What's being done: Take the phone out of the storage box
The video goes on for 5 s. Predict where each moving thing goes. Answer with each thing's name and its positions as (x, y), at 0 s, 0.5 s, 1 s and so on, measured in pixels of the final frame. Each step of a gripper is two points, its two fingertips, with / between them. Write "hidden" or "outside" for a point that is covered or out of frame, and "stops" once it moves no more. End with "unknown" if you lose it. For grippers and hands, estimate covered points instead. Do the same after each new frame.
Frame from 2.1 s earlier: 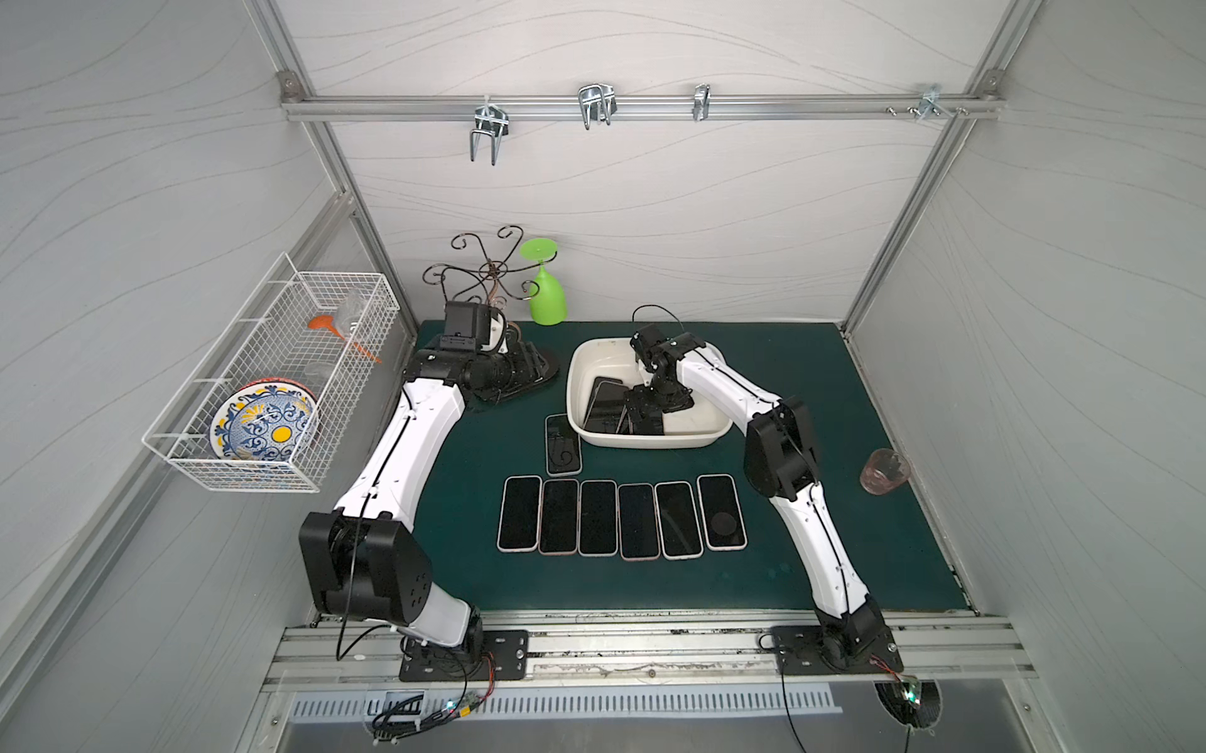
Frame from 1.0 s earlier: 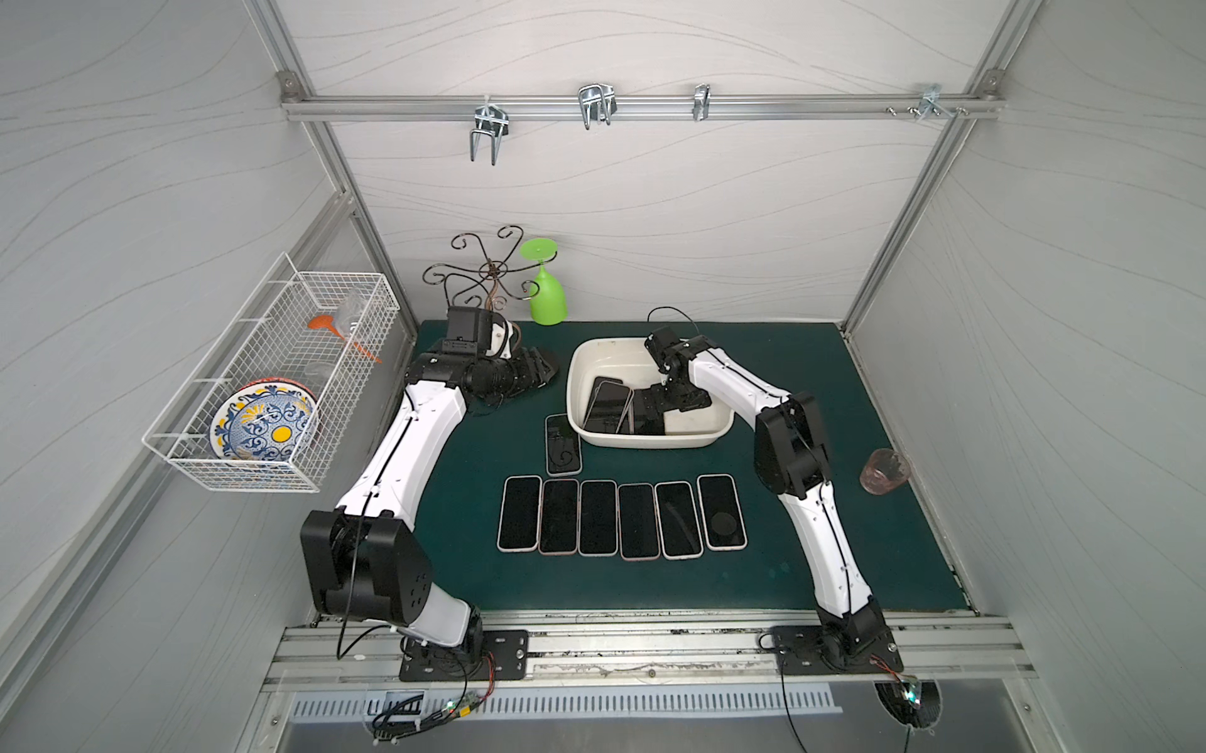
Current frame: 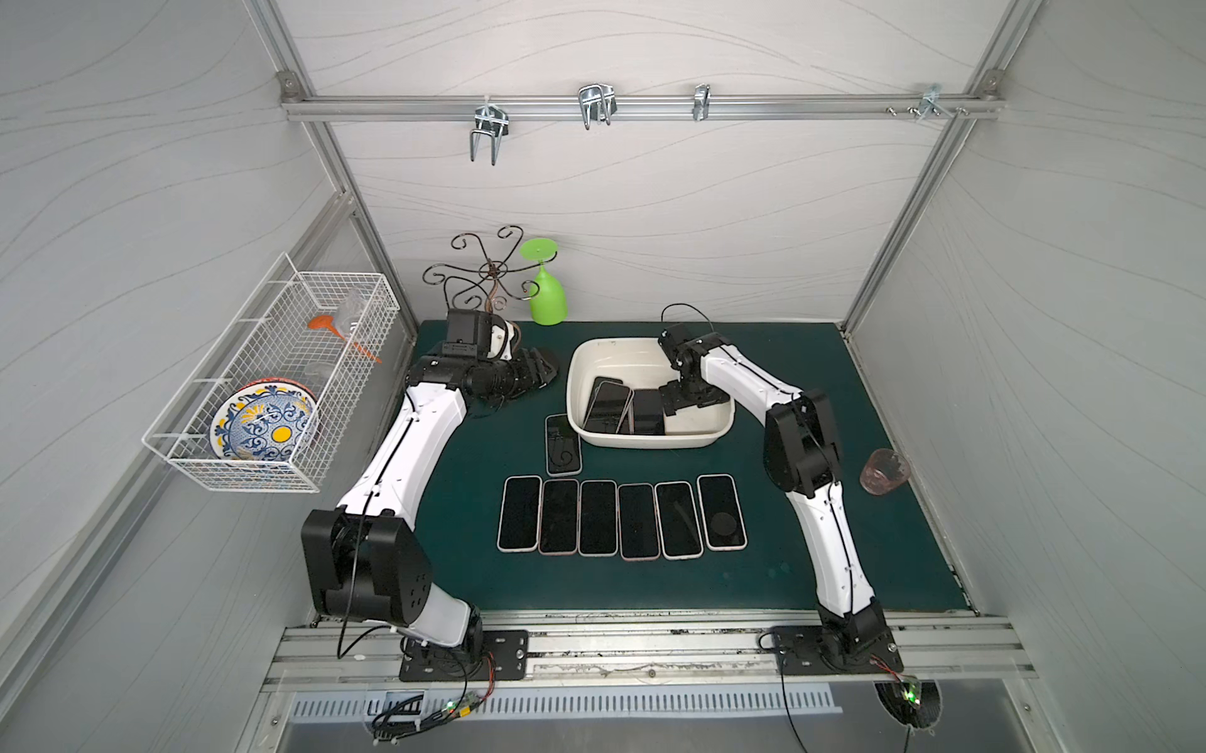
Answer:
black phone with pink case: (646, 412) (646, 412) (646, 412) (646, 412) (646, 412) (651, 412) (657, 411) (663, 410) stops
left gripper: (546, 360)/(545, 382) (546, 360)/(545, 382) (546, 362)/(544, 384) (545, 367)/(543, 388) (545, 368)/(543, 389) (545, 369)/(543, 390) (545, 369)/(543, 390) (545, 370)/(543, 391) (545, 371)/(543, 392) (554, 375)/(551, 395) (582, 384)/(579, 401)
right gripper: (660, 395)/(671, 414) (633, 389)/(661, 404) (631, 397)/(658, 412) (629, 405)/(654, 420) (629, 406)/(654, 420) (638, 409)/(663, 423) (646, 408)/(672, 420) (647, 405)/(676, 412) stops

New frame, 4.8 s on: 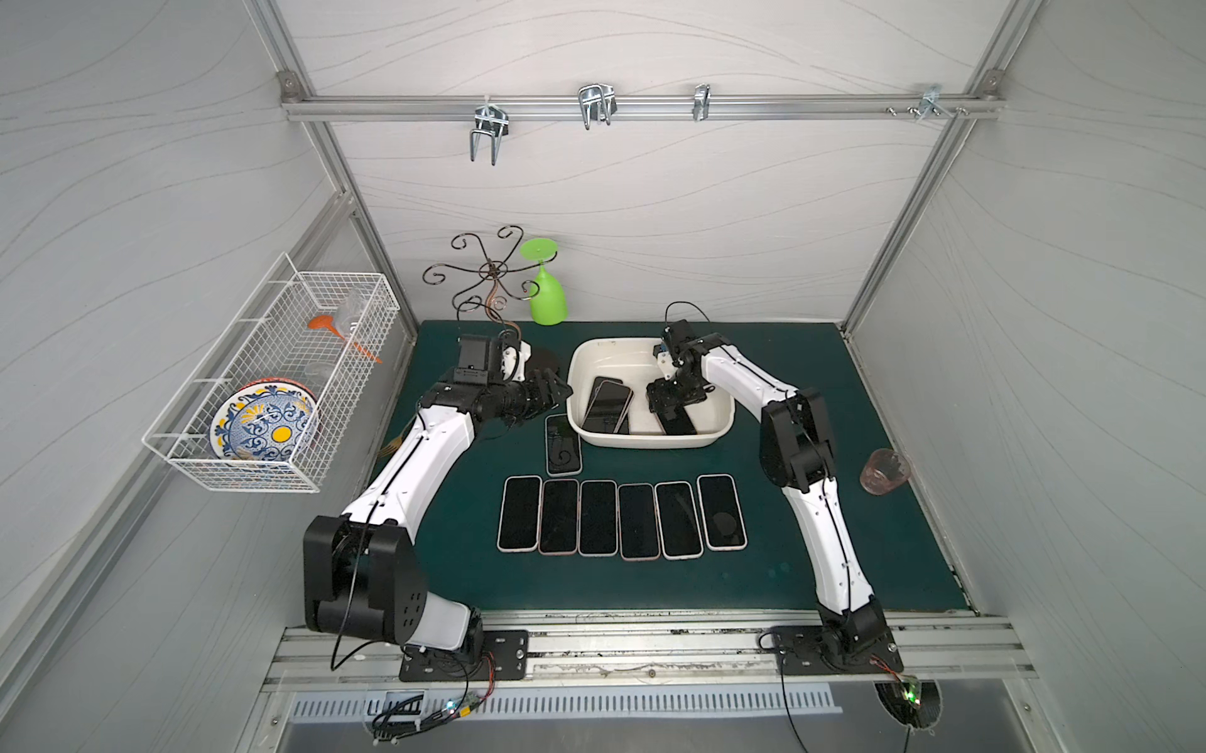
black phone with pink case: (673, 410) (672, 408) (671, 406) (671, 407) (669, 408) (668, 409) (667, 409) (661, 409) (607, 392) (557, 393) (525, 418)
left gripper: (567, 382)/(563, 399) (605, 388)/(602, 404) (643, 393)/(640, 409) (667, 399)/(663, 412) (666, 399)/(662, 412) (664, 399)/(661, 412) (663, 399)/(660, 412) (658, 403)/(654, 414) (602, 389)/(599, 401) (552, 389)/(548, 402) (520, 410)/(517, 423)
right gripper: (652, 399)/(680, 405) (653, 393)/(681, 401) (653, 388)/(682, 396) (654, 384)/(682, 394) (652, 384)/(681, 396) (649, 381)/(679, 397) (644, 376)/(676, 397) (650, 367)/(676, 388) (667, 364)/(692, 384) (677, 368)/(702, 389) (675, 381)/(699, 401)

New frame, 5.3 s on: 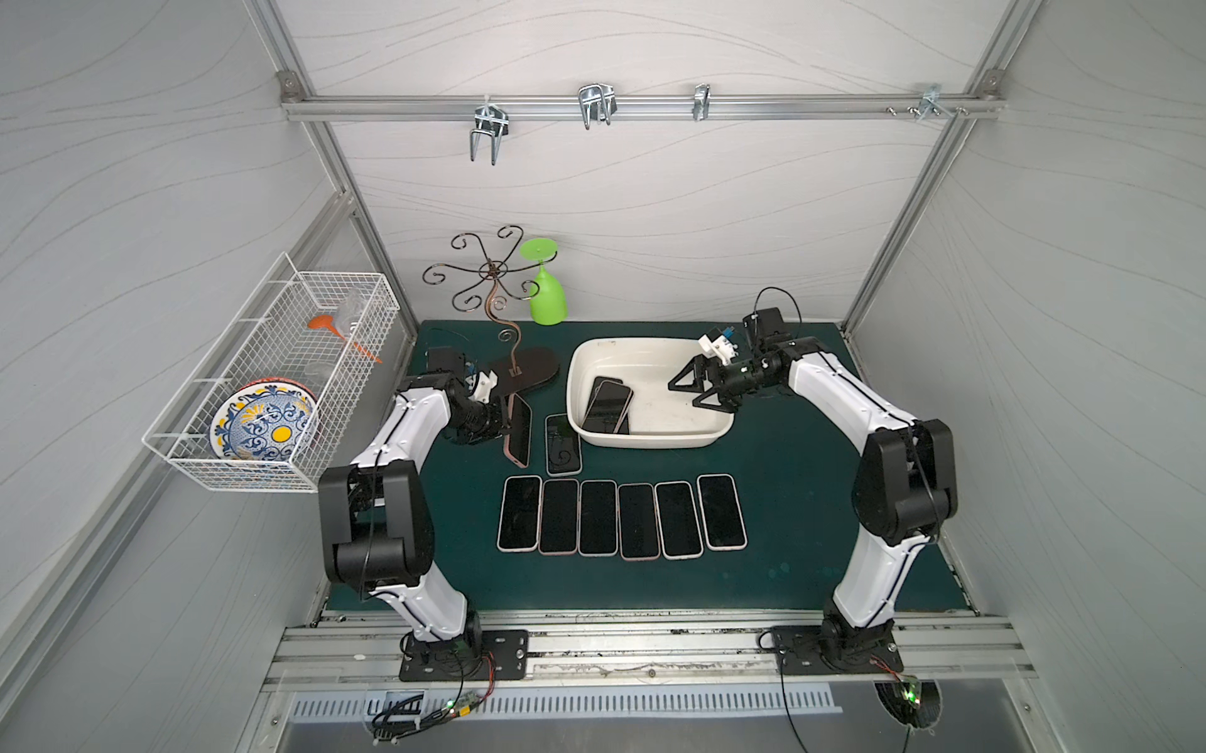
left gripper: (513, 422)/(511, 433) (520, 425)/(516, 437) (524, 424)/(520, 435) (516, 427)/(513, 442) (507, 424)/(501, 442) (552, 373)/(543, 401) (622, 378)/(610, 405) (630, 392)/(606, 420) stops
right gripper: (669, 386)/(693, 403) (669, 388)/(693, 405) (667, 395)/(693, 412) (663, 399)/(690, 414) (656, 409)/(684, 422) (660, 407)/(688, 420) (703, 386)/(733, 401) (703, 392)/(733, 405) stops

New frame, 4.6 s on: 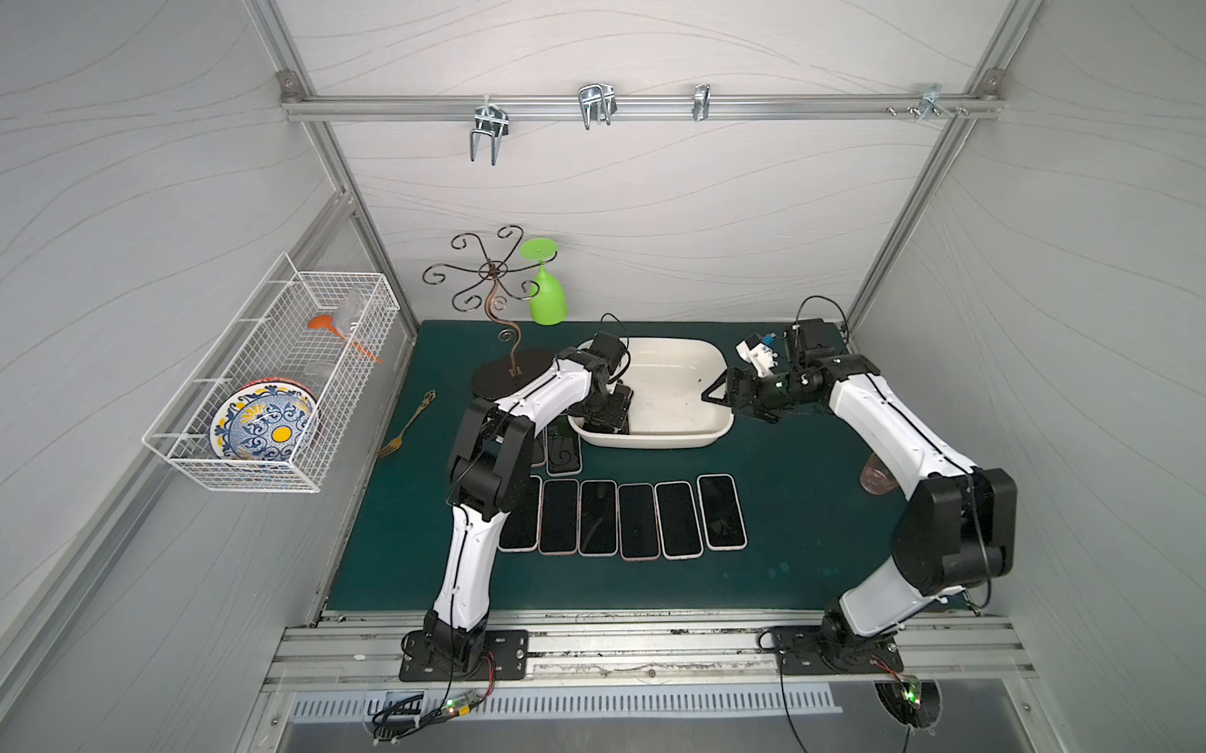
black phone with pink case: (605, 405) (605, 405) (607, 404) (609, 402) (611, 397) (612, 397) (619, 393) (669, 399) (737, 413) (755, 419) (748, 422)
left gripper: (627, 393)/(605, 424) (627, 393)/(605, 424) (627, 392)/(603, 419) (628, 391)/(602, 414) (629, 388)/(603, 409) (629, 388)/(604, 409) (629, 384)/(608, 405) (624, 372)/(609, 392) (617, 357)/(607, 376) (608, 358)/(599, 377) (597, 367)/(588, 386)
right gripper: (701, 397)/(733, 410) (701, 399)/(733, 412) (696, 397)/(725, 413) (680, 392)/(705, 412) (638, 382)/(660, 406) (629, 383)/(641, 403) (629, 381)/(637, 397) (678, 385)/(685, 400) (746, 396)/(751, 409) (762, 399)/(767, 412) (752, 399)/(758, 410)

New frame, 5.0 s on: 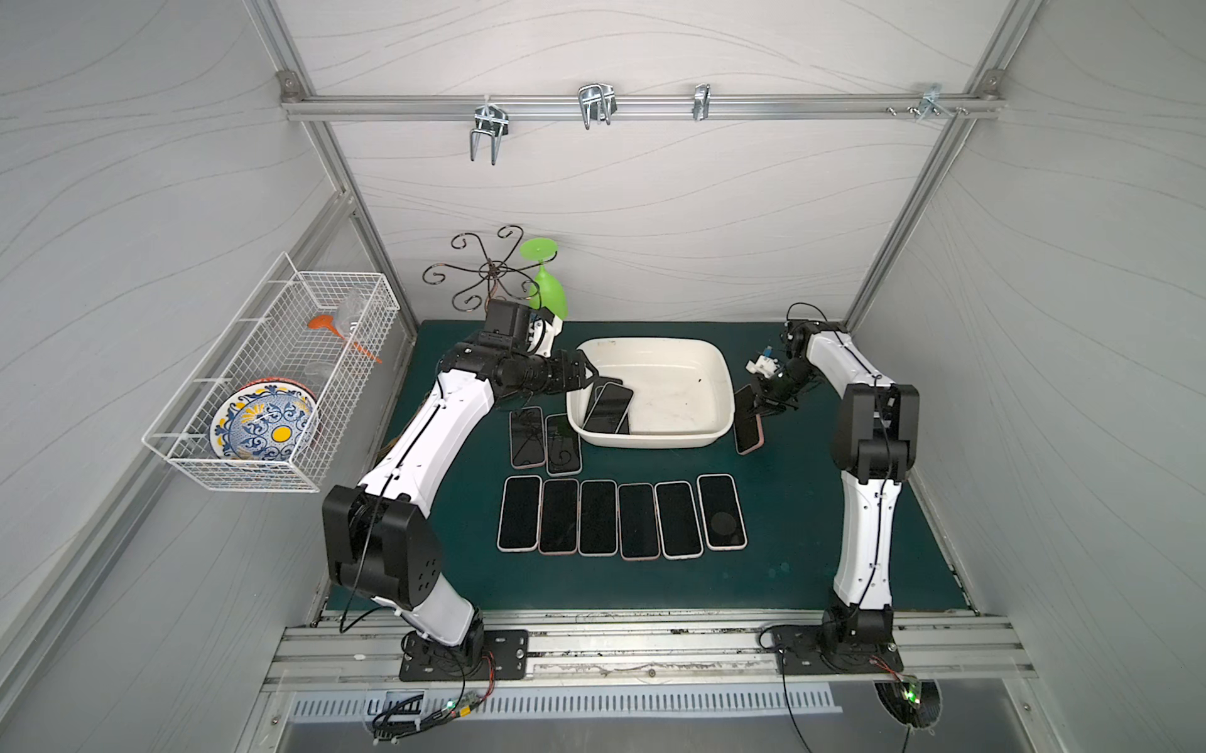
left gripper: (597, 367)/(588, 386) (596, 369)/(586, 388) (597, 371)/(587, 390) (618, 376)/(604, 398) (633, 386)/(613, 409) (635, 398)/(610, 420) (636, 406)/(608, 427) (633, 402)/(607, 425) (633, 394)/(606, 415) (634, 386)/(606, 405) (635, 385)/(608, 404)
right gripper: (752, 399)/(757, 410) (756, 395)/(763, 409) (755, 396)/(779, 413) (756, 379)/(786, 394) (756, 368)/(786, 380) (750, 370)/(779, 380) (746, 371)/(774, 380) (737, 372)/(765, 381) (694, 377)/(723, 387) (651, 381)/(676, 399) (633, 381)/(648, 400)

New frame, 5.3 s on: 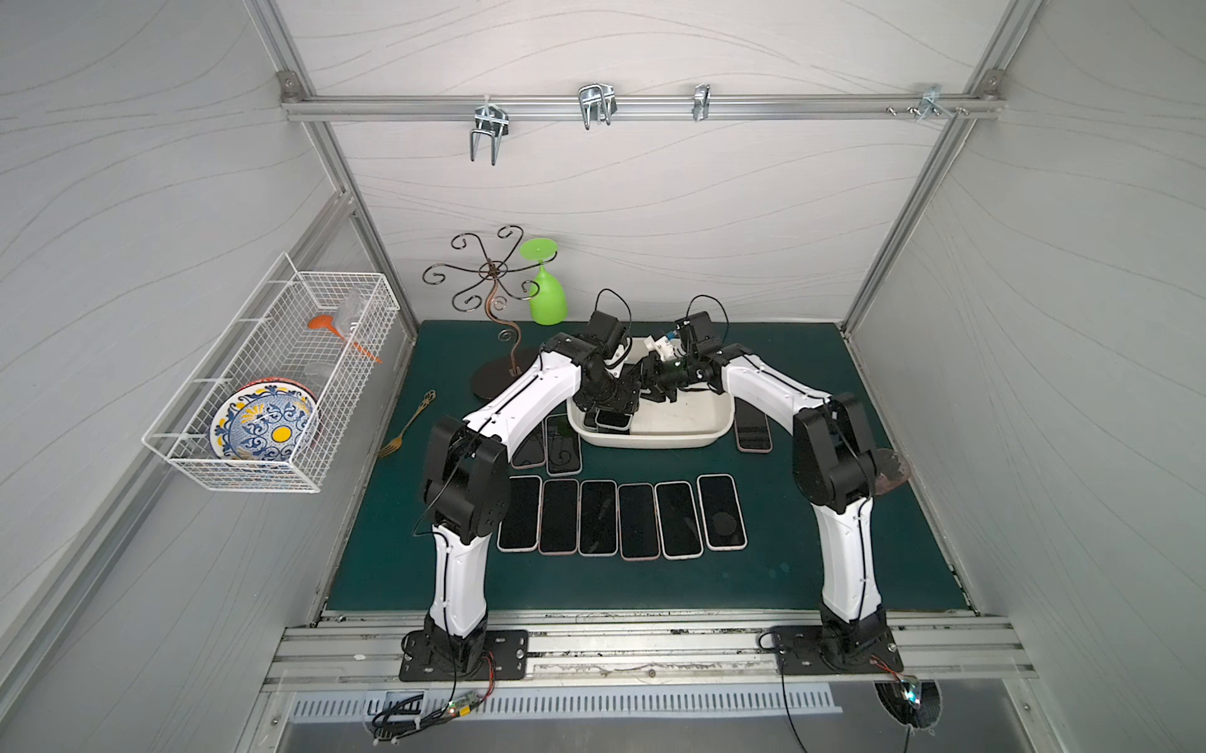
black phone with white case: (618, 393) (660, 386) (732, 391) (791, 424) stops
left gripper: (635, 386)/(609, 405) (632, 366)/(616, 385) (625, 355)/(615, 372) (614, 373)/(601, 392) (610, 376)/(597, 395) (610, 377)/(597, 395) (611, 379)/(597, 398) (618, 381)/(604, 401) (632, 381)/(620, 405) (640, 400)/(619, 420) (640, 408)/(616, 427)
right gripper: (629, 380)/(639, 395) (672, 372)/(679, 386) (741, 374)/(748, 384) (790, 397)/(799, 405) (784, 395)/(793, 403) (779, 393)/(789, 405) (786, 391)/(805, 407) (777, 383)/(801, 399) (756, 360)/(784, 370) stops

